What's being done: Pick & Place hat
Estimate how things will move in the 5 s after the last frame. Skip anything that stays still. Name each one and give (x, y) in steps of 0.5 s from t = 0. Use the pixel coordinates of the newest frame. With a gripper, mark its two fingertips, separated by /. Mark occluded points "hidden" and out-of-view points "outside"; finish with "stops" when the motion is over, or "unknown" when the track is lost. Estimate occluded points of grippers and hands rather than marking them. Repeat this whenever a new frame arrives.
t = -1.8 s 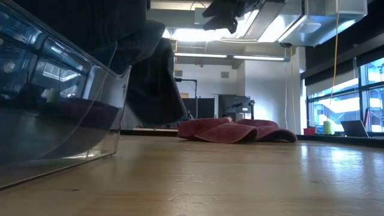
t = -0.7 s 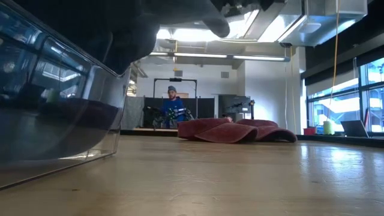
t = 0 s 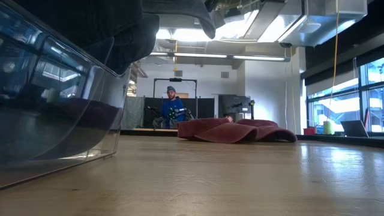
dark navy cap: (178, 11) (179, 12) (187, 19) (199, 30) (199, 32) (197, 28) (180, 19) (159, 8) hidden hidden hidden
robot's right gripper: outside outside outside outside outside outside outside outside (234, 19)/(237, 28) (240, 23)/(244, 32) (240, 19)/(244, 29)

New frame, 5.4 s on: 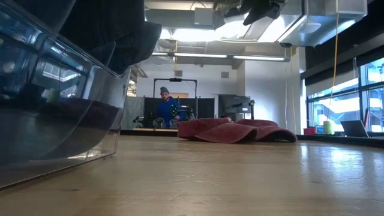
dark navy cap: (46, 14) (47, 15) (46, 18) (41, 36) (38, 51) stops
maroon cap: (217, 130) (217, 130) (217, 130) (217, 130) (217, 130) (217, 130) (217, 130) (217, 130) (216, 130) (210, 119) (199, 91)
robot's left gripper: outside outside outside outside outside (162, 20)/(163, 11) (164, 42)/(166, 35) (167, 37)/(169, 31) stops
robot's right gripper: (241, 14)/(245, 25) (241, 14)/(245, 25) (242, 15)/(245, 26) (241, 19)/(247, 29) (225, 46)/(235, 54) (225, 89)/(234, 96) (245, 113)/(256, 121) (242, 113)/(254, 124) (241, 121)/(256, 134) (231, 126)/(242, 137) (224, 114)/(225, 114)

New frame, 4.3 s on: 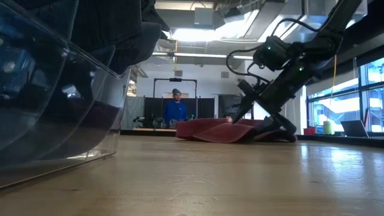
maroon cap: (215, 130) (203, 102) (192, 74) (182, 45) (176, 16) (173, 10) (169, 3) (170, 4) (173, 7) (156, 10) hidden
robot's left gripper: (167, 38)/(169, 31) (167, 39)/(168, 32) (164, 42)/(169, 33) (153, 36)/(156, 27) (154, 28)/(156, 16) (150, 23)/(151, 12) (155, 11)/outside outside outside outside outside
robot's right gripper: (232, 124)/(247, 136) (229, 122)/(231, 124) (218, 95)/(218, 96) (207, 34)/(208, 35) (202, 9)/(202, 10) (201, 1)/(201, 2) outside outside outside (203, 19)/(206, 27) (226, 67)/(229, 71)

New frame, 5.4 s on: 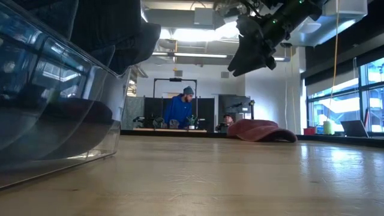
robot's left gripper: outside outside outside outside outside outside outside outside outside outside (156, 0)/outside
robot's right gripper: (229, 71)/(234, 75) (231, 73)/(236, 78) (231, 73)/(236, 78) (231, 73)/(236, 78) (231, 73)/(236, 78) (231, 73)/(236, 78) (231, 73)/(236, 78) (231, 73)/(236, 78) (231, 73)/(236, 78) (231, 74)/(238, 81) (241, 89)/(250, 95)

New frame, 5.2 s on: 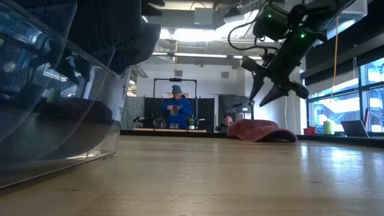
maroon cap: (261, 131) (261, 131) (261, 131) (261, 131) (261, 131) (261, 131) (261, 131) (247, 107) (224, 67) (204, 35) (186, 8)
robot's left gripper: (163, 13)/(164, 5) (163, 17)/(166, 11) (163, 18)/(165, 13) (161, 22)/(164, 18) (161, 22)/(164, 18) (161, 22)/(164, 17) (162, 22)/(164, 18) (161, 22)/(164, 17) (163, 23)/(166, 14) (166, 21)/(172, 3) (173, 6)/outside
robot's right gripper: (249, 101)/(259, 106) (257, 107)/(267, 112) (263, 110)/(279, 117) (265, 121)/(287, 128) (257, 125)/(275, 137) (262, 123)/(279, 135) (271, 127)/(281, 134) (267, 120)/(268, 120) (234, 63)/(234, 63) outside outside

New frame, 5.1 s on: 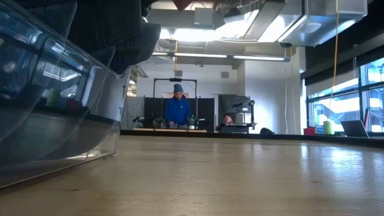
maroon cap: (182, 2) hidden hidden (160, 1) hidden hidden hidden hidden hidden hidden hidden
robot's right gripper: outside outside outside outside outside (239, 25)/(246, 31) (232, 55)/(242, 59) (226, 66)/(239, 73) (214, 57)/(227, 67) stops

